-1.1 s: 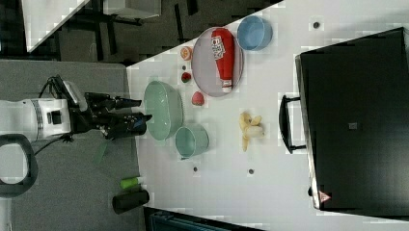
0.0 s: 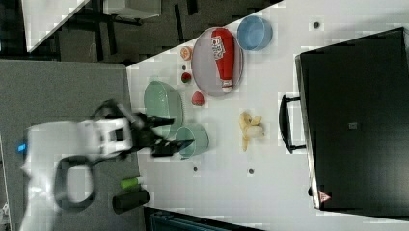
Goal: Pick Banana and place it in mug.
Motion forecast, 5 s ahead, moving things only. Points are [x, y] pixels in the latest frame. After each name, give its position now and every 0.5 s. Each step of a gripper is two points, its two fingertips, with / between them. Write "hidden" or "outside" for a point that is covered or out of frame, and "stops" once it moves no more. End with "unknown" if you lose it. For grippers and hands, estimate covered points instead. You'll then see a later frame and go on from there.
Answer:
peeled yellow banana: [251, 129] [251, 129] [251, 129] [248, 127] [244, 125] [211, 121] [165, 118] [128, 131] [147, 135] [168, 138] [189, 142]
black robot gripper: [174, 121]/[194, 140] [207, 130]/[221, 143] [239, 139]/[248, 146] [251, 140]/[256, 143] [249, 134]/[253, 136] [218, 130]/[221, 132] [173, 128]/[176, 130] [135, 141]/[138, 143] [143, 143]/[149, 147] [152, 144]/[163, 150] [162, 145]/[176, 153]

